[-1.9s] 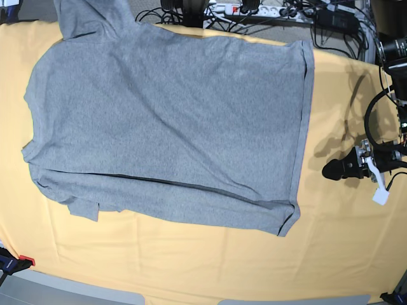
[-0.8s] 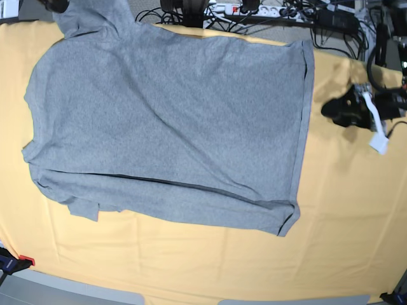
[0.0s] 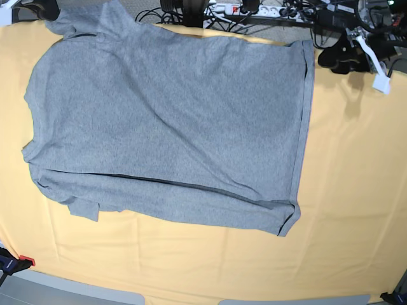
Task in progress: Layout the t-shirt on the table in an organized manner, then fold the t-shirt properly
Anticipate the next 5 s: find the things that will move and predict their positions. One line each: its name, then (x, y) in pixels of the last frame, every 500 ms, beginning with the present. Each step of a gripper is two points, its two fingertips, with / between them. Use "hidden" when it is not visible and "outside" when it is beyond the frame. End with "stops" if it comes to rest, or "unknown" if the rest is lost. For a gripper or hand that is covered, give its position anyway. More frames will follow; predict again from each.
grey t-shirt: (167, 121) (167, 121) (167, 121) (168, 120) (170, 119) (174, 115) (177, 111) (179, 108) (178, 112) (176, 119) (174, 127)
robot's left gripper: (334, 69)/(322, 62) (324, 67)/(311, 61) (290, 62)/(280, 53) (304, 63)/(304, 63) (308, 71)/(308, 70) (317, 55)/(317, 54) (312, 36)/(311, 35) (320, 30)/(320, 29) (318, 33)/(318, 32) (315, 80)/(315, 79) (289, 79)/(288, 78)
robot's right gripper: (55, 21)/(54, 21) (55, 21)/(54, 21) (55, 21)/(54, 21) (49, 24)/(48, 24) (54, 18)/(53, 19) (55, 9)/(53, 10) outside outside outside (43, 29)/(42, 30) (39, 51)/(37, 52)

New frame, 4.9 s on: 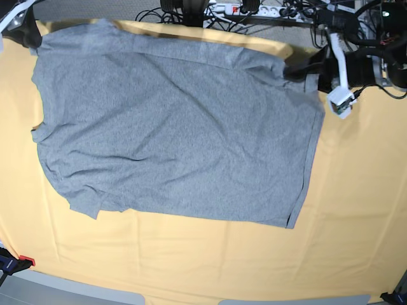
grey t-shirt: (174, 126) (174, 133) (173, 139) (173, 145) stops
robot's left gripper: (289, 75)/(289, 74) (298, 107)/(298, 106) (311, 116)/(310, 115) (316, 131)/(315, 131) (298, 119)/(297, 118) (296, 137)/(291, 131) (309, 148)/(291, 126) stops
robot's right gripper: (40, 47)/(38, 48) (39, 68)/(38, 69) (46, 91)/(44, 92) (53, 105)/(52, 106) (44, 115)/(43, 116) (45, 120)/(41, 122) (60, 103)/(42, 116) (77, 59)/(62, 72) (76, 66)/(64, 73) (62, 82)/(61, 83) (52, 102)/(50, 102)

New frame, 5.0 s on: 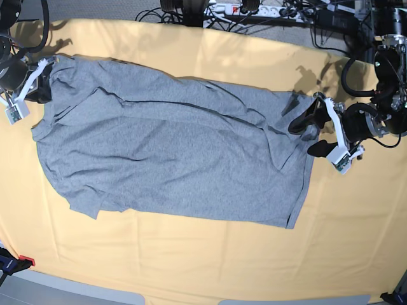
robot's left gripper: (309, 149)/(292, 128) (334, 155)/(315, 136) (343, 148)/(325, 128) (345, 148)/(326, 130) (351, 145)/(332, 129) (350, 147)/(331, 131) (349, 147)/(330, 131) (354, 141)/(333, 132) (346, 107)/(326, 103) (342, 110)/(323, 113) (301, 113)/(282, 110)
robot's right gripper: (52, 102)/(50, 102) (48, 105)/(47, 106) (47, 105)/(30, 112) (40, 71)/(25, 74) (55, 66)/(40, 65) (50, 69)/(35, 66) (54, 74)/(47, 73) (45, 73)/(43, 73) (37, 74)/(35, 74) stops

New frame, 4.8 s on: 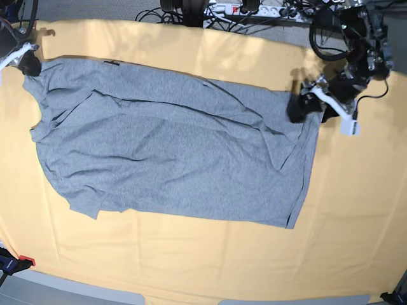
grey t-shirt: (172, 145) (174, 144) (178, 136) (183, 121) (186, 112) (186, 110) (188, 105) (189, 102) stops
robot's left gripper: (313, 115)/(293, 114) (313, 110)/(312, 109) (320, 105)/(319, 104) (323, 77)/(322, 76) (334, 82)/(333, 81) (335, 82)/(334, 81) (340, 76)/(339, 75) (350, 85)/(335, 67) (391, 148)/(370, 139) (367, 158)/(352, 160) (334, 189)/(317, 190)
robot's right gripper: (37, 77)/(36, 77) (37, 77)/(35, 77) (35, 73)/(33, 73) (41, 55)/(39, 55) (44, 41)/(42, 41) (45, 34)/(44, 34) (45, 33)/(43, 33) (44, 36)/(33, 39) (16, 52)/(3, 57) (15, 61)/(2, 66) (15, 61)/(2, 66)

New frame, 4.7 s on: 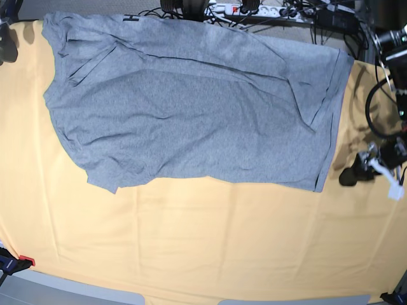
grey t-shirt: (189, 101) (189, 101) (189, 101) (189, 102) (189, 102) (189, 102) (189, 103) (189, 104) (190, 115) (192, 145) (192, 149)
robot's left gripper: (356, 176)/(342, 179) (319, 179)/(303, 181) (292, 174)/(286, 173) (292, 178)/(291, 178) (292, 178)/(291, 178) (292, 176)/(291, 176) (291, 177)/(291, 177) (291, 178)/(290, 178) (297, 192)/(296, 192) (307, 229)/(306, 229) (304, 223)/(303, 223)
robot's right gripper: (15, 61)/(2, 66) (15, 61)/(2, 66) (13, 74)/outside (37, 132)/(21, 138) (50, 161)/(31, 167) (64, 181)/(51, 179) (75, 164)/(65, 160) (96, 155)/(93, 154) (85, 174)/(84, 174) (75, 204)/(74, 204) (73, 209)/(72, 209)

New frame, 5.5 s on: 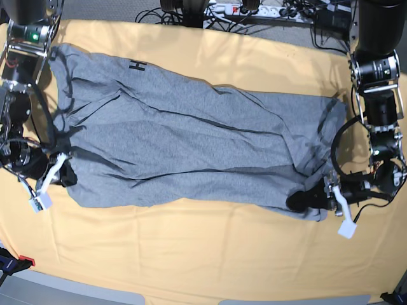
grey t-shirt: (191, 142) (190, 136) (189, 131) (189, 127) (188, 123) (187, 119) (187, 119) (187, 119) (187, 119) (187, 116) (187, 114)
robot's left gripper: (292, 204)/(291, 204) (307, 182)/(306, 182) (317, 181)/(317, 181) (318, 152)/(317, 152) (321, 147)/(311, 146) (320, 148)/(310, 146) (320, 148)/(310, 146) (320, 148)/(310, 146) (320, 150)/(310, 148) (320, 152)/(310, 151) (333, 170)/(323, 169)
robot's right gripper: (79, 185)/(78, 186) (56, 178)/(55, 178) (62, 157)/(61, 158) (63, 154)/(62, 154) (70, 149)/(54, 155) (86, 174)/(72, 178) (101, 180)/(88, 179) (112, 178)/(104, 179) (114, 172)/(112, 173) (127, 113)/(125, 115) (109, 82)/(107, 83)

